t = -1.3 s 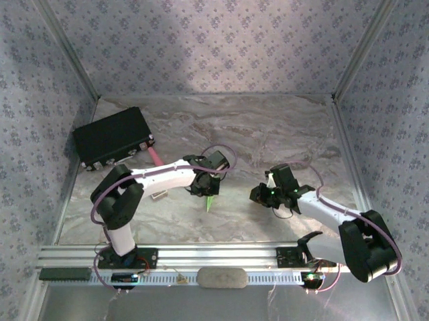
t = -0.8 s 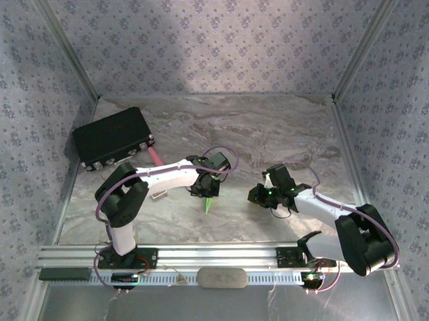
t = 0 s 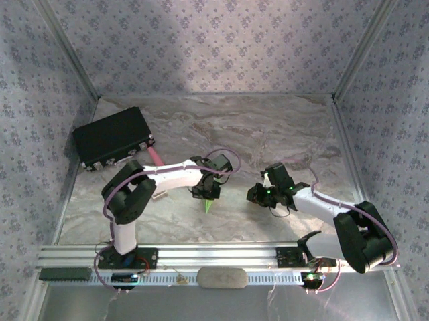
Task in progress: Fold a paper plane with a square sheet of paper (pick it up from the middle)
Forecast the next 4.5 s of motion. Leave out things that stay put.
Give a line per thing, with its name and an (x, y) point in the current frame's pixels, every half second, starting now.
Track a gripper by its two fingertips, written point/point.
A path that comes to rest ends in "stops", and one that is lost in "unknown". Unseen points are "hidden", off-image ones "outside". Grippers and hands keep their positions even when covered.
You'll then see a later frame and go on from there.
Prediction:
robot's left gripper: (207, 197)/(209, 197) (207, 197)/(211, 198) (208, 197)/(214, 198) (209, 198)/(217, 198) (210, 190)/(219, 190) (144, 160)/(170, 155) (114, 168)/(139, 162) (118, 157)/(141, 154) (118, 157)/(141, 154) unknown
robot's right gripper: (248, 198)/(250, 199) (247, 197)/(250, 198) (248, 196)/(251, 198) (250, 193)/(253, 195) (261, 179)/(271, 183) (288, 159)/(312, 162) (285, 156)/(308, 156) (287, 154)/(310, 154) (287, 154)/(310, 154) unknown

